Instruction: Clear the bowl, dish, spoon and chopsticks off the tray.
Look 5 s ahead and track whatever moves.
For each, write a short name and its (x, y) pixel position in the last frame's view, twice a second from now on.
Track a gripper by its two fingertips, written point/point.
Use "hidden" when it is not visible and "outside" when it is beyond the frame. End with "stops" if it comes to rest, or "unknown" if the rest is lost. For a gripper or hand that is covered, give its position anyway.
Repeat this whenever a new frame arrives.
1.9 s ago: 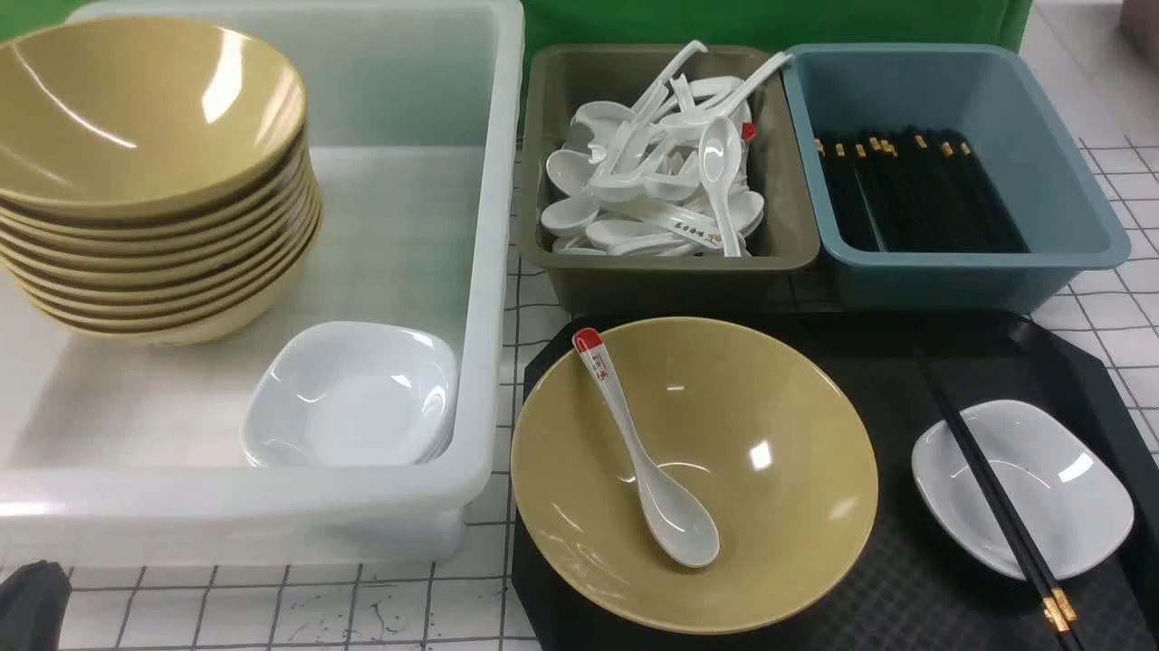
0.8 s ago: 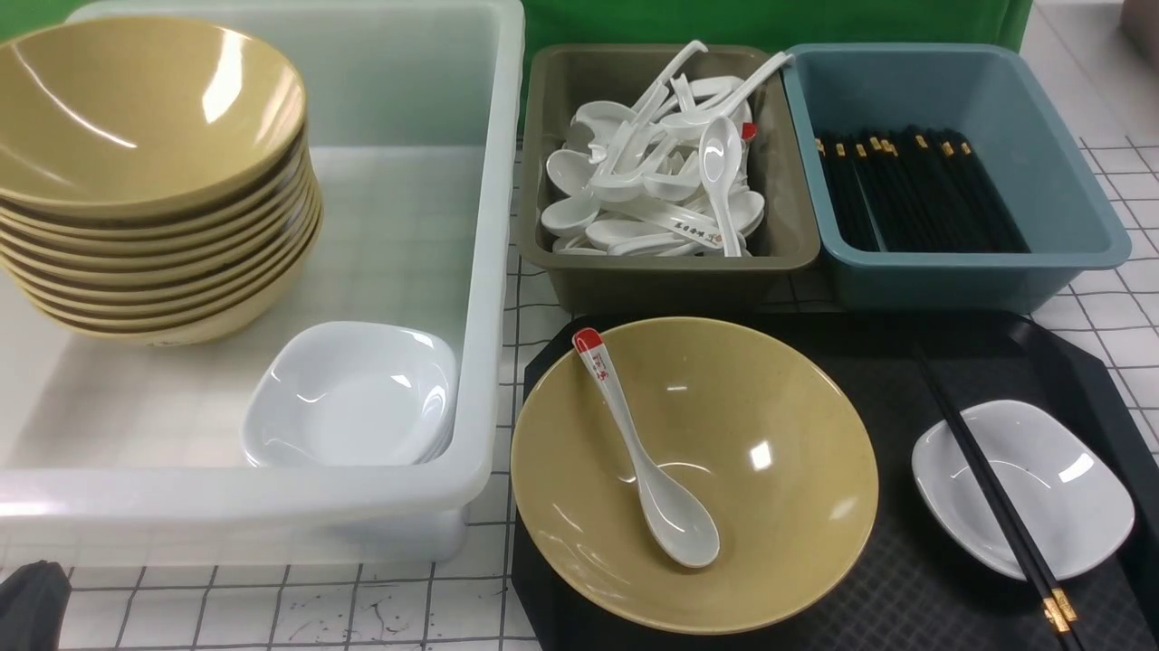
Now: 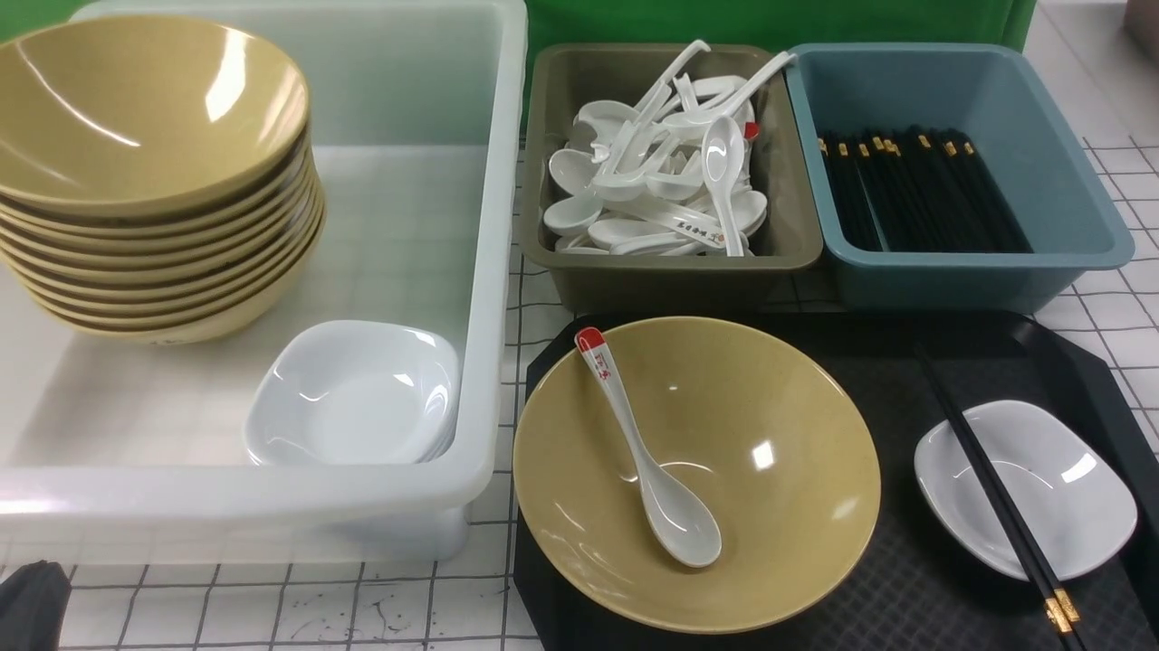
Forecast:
black chopsticks with gold bands: (998, 499) (998, 499) (998, 499) (998, 499) (998, 499) (998, 499) (1009, 502) (1025, 395) (1008, 189) (950, 150) (931, 192)
robot's left gripper: (50, 587)/(50, 587) (59, 585)/(59, 585) (91, 517)/(91, 517) (27, 425)/(27, 425) (105, 288)/(105, 288) (575, 376)/(575, 376) (634, 428)/(634, 428) (639, 411)/(639, 411) (774, 147)/(774, 147) (779, 69)/(779, 69) (583, 108)/(583, 108)
robot's right gripper: outside outside outside outside outside (1027, 486)/(1080, 468) (977, 524)/(1035, 505) (1027, 511)/(1049, 503) (978, 123)/(1002, 121) (915, 113)/(941, 113) (890, 146)/(944, 133)

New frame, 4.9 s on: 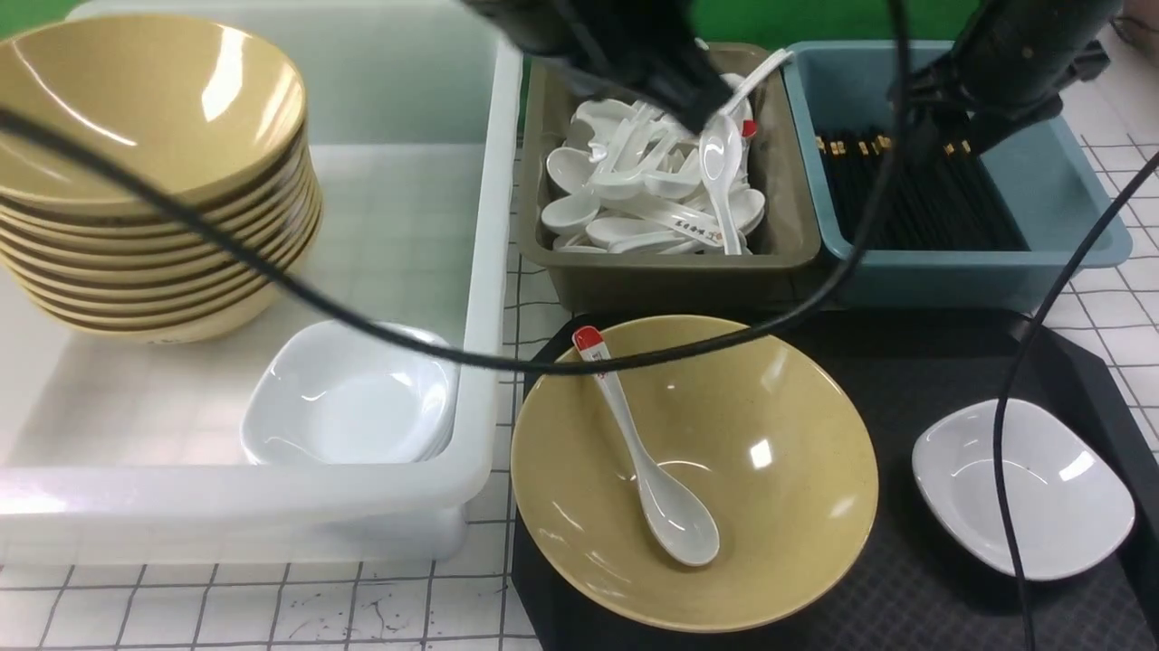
white spoon with red tip: (650, 459) (651, 459) (651, 458) (652, 458) (652, 396) (664, 120) (672, 91) (682, 96) stops
large tan bowl: (695, 474) (695, 474) (695, 474) (695, 474) (695, 474) (695, 474) (695, 474) (695, 474) (695, 474) (695, 474) (698, 399)
robot's left gripper: (659, 70)/(659, 70) (390, 365)/(390, 365) (367, 425)/(367, 425) (371, 416)/(371, 416) (409, 328)/(409, 328) (527, 288)/(527, 288) (531, 331)/(531, 331) (560, 231)/(584, 245) (600, 280)/(655, 329) (645, 324)/(686, 374) (639, 367)/(646, 374)
robot's right gripper: (913, 157)/(967, 146) (736, 333)/(784, 298) (599, 412)/(648, 376) (604, 420)/(650, 390) (601, 355)/(618, 343) outside (654, 30)/(709, 21) outside (961, 203)/(966, 200) (1004, 331)/(1009, 328) (955, 292)/(959, 288)

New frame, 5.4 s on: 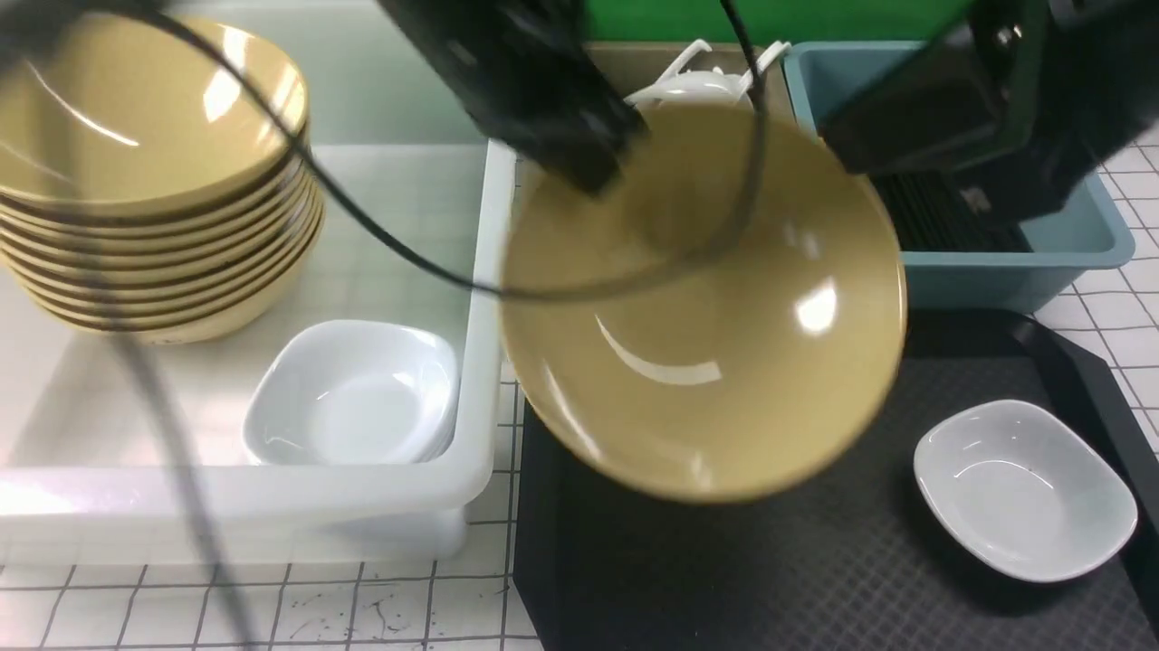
large tan bowl: (703, 300) (333, 115) (116, 77) (123, 96) stops
small white dish: (1025, 490) (1025, 490) (1025, 490) (1025, 490) (1025, 490) (1025, 490) (1025, 490) (1004, 459) (828, 285) (433, 148) (310, 356)
robot's left gripper: (588, 169)/(590, 170) outside outside outside outside (725, 281)/(791, 319) (889, 417)/(955, 457) (941, 473)/(962, 483) (783, 198)/(785, 199) (299, 76)/(301, 77) (238, 328)/(240, 328)
robot's right gripper: (839, 147)/(844, 141) (688, 188)/(692, 180) (689, 187)/(693, 179) (738, 162)/(742, 153) (862, 225)/(868, 218) outside outside outside outside (719, 352)/(724, 344) (666, 340)/(672, 330)

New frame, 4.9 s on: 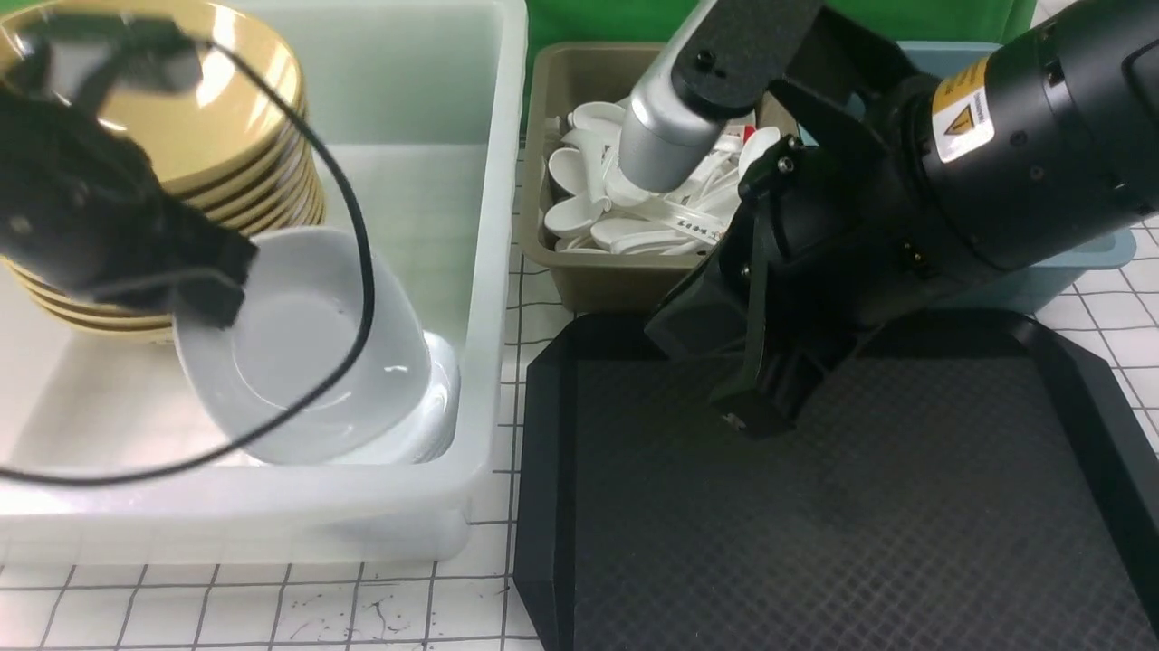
small white dish: (301, 345) (328, 371) (348, 386) stops
robot's left gripper: (224, 306)/(227, 306) (256, 329)/(291, 336) (187, 316)/(281, 338) (130, 279)/(135, 280) (48, 486)/(48, 486) (36, 525)/(36, 525) (44, 542)/(44, 542) stops
robot's right gripper: (664, 340)/(669, 331) (669, 338)/(675, 327) (686, 353)/(692, 341) (756, 330)/(763, 316) (840, 383)/(850, 368) (873, 347)/(886, 332) (872, 349)/(886, 334) (1065, 361)/(1070, 358) outside outside outside

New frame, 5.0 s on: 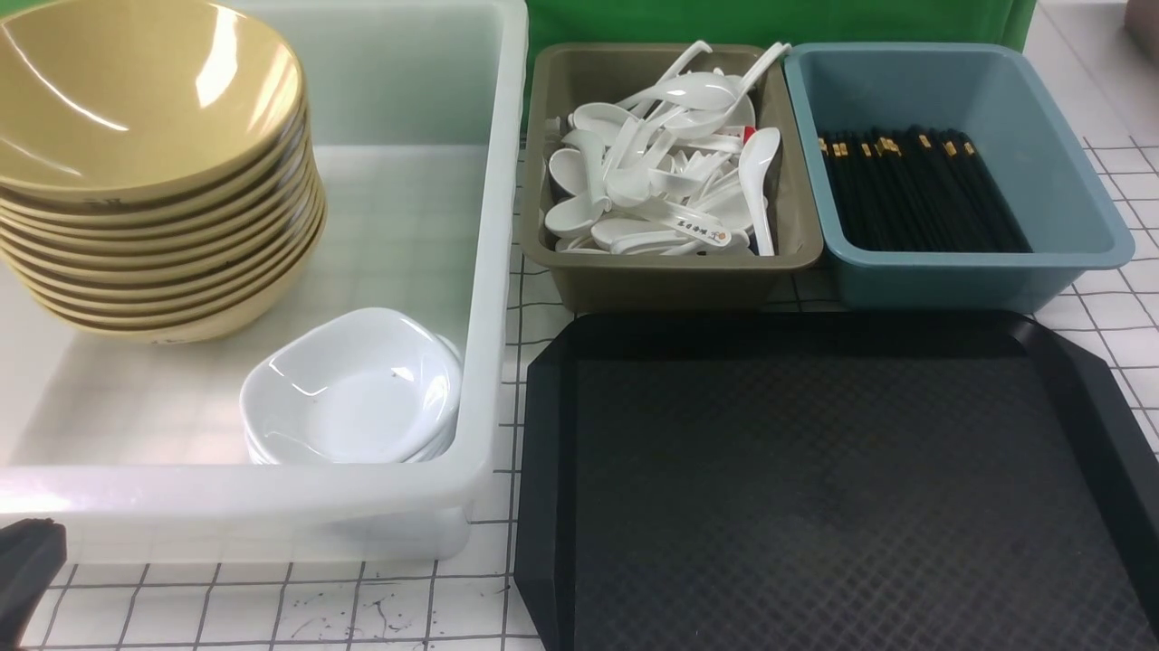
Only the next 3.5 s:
robot's left gripper: (47, 546)/(47, 546) (50, 533)/(50, 533) (8, 515)/(8, 515) (64, 586)/(64, 586) stops

